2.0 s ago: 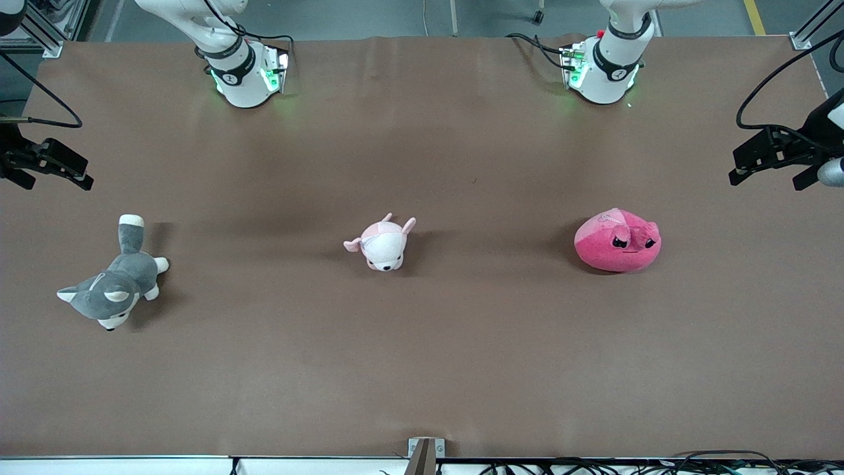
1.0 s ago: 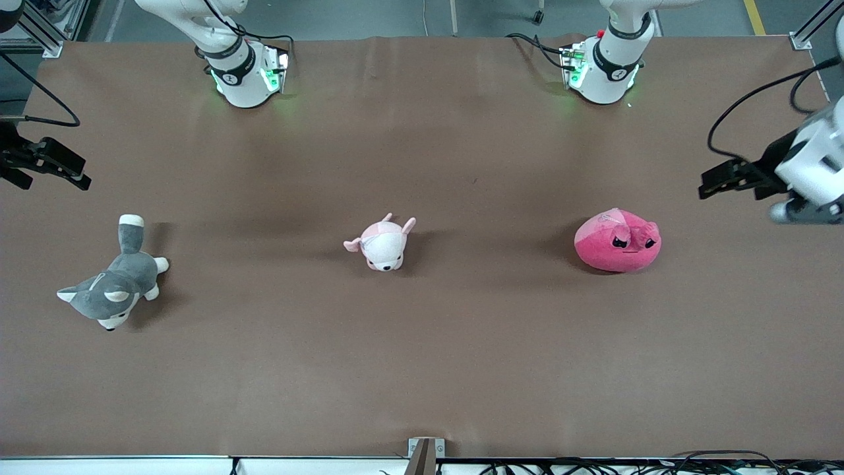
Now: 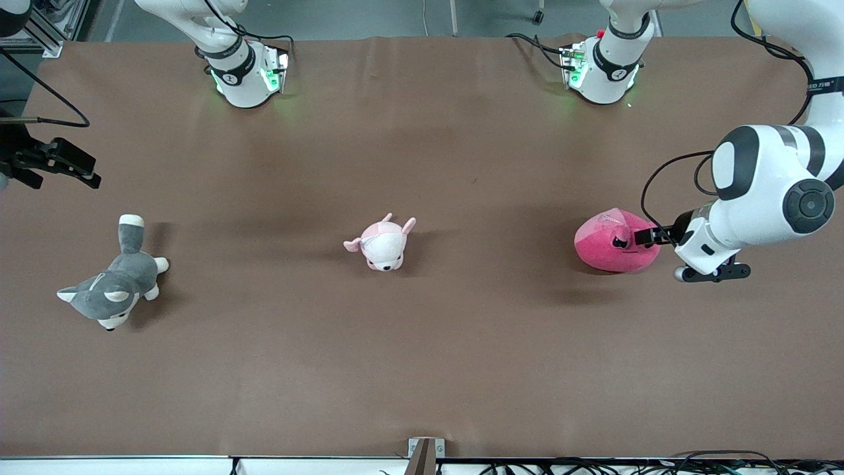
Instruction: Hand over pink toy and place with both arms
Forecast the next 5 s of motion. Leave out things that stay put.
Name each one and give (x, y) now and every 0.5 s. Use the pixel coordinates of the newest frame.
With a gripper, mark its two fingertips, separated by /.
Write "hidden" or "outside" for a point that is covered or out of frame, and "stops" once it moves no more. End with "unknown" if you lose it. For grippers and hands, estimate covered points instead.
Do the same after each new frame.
bright pink round plush toy: (617, 241) (619, 244) (620, 249) (577, 236) (478, 204) (387, 182) (352, 175) stops
robot's left gripper: (638, 241)/(676, 238) (643, 237)/(658, 236) (649, 241)/(653, 240) (610, 226)/(614, 225) (498, 178)/(502, 176) (376, 149)/(380, 148) (342, 147)/(346, 146) stops
robot's right gripper: (42, 184)/(96, 184) (66, 195)/(118, 193) (80, 194)/(130, 191) (125, 190)/(157, 186) (170, 176)/(191, 168) (191, 167)/(209, 157) (225, 155)/(244, 141) (260, 155)/(279, 141) (279, 158)/(298, 144) (293, 161)/(313, 148) (308, 159)/(313, 156)

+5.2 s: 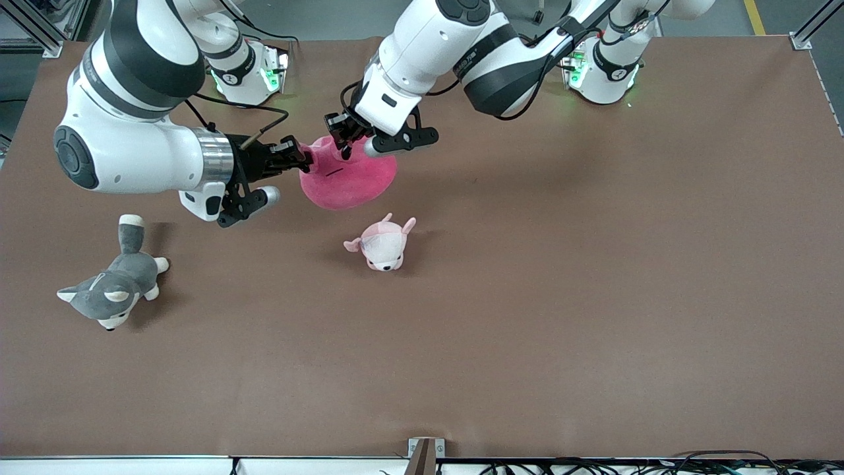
bright pink round plush toy: (347, 174) (308, 193) (288, 218) (260, 254) (252, 266) (253, 270) (251, 272) (250, 273) stops
robot's left gripper: (337, 145)/(341, 144) (326, 147)/(357, 143) (423, 192)/(467, 180) (573, 206)/(622, 198) (644, 197)/(695, 192) (691, 176)/(744, 174) (701, 174)/(756, 173) (701, 174)/(756, 173) (741, 175)/(798, 175) (752, 177)/(808, 177) (757, 181)/(812, 179)
robot's right gripper: (307, 160)/(310, 158) (299, 164)/(303, 162) (238, 211)/(240, 210) (234, 242)/(236, 241) (229, 256)/(231, 255) (226, 261)/(228, 261) (224, 265)/(226, 265) (221, 267)/(225, 265) (180, 285)/(200, 273) (104, 265)/(142, 255) (40, 209)/(89, 206)

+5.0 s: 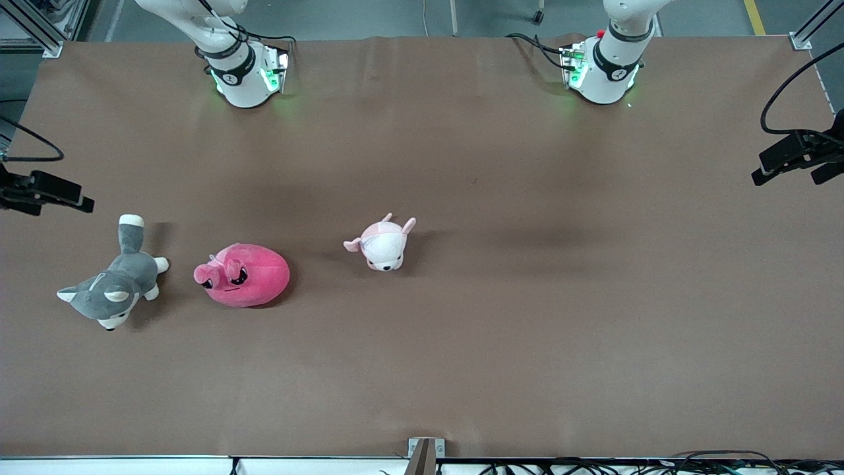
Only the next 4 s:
robot's right gripper: (42, 210)/(90, 207) (15, 203)/(68, 204) (13, 212)/(68, 213) (24, 201)/(77, 201) (36, 188)/(90, 188) (39, 187)/(93, 187) (39, 186)/(93, 186) stops

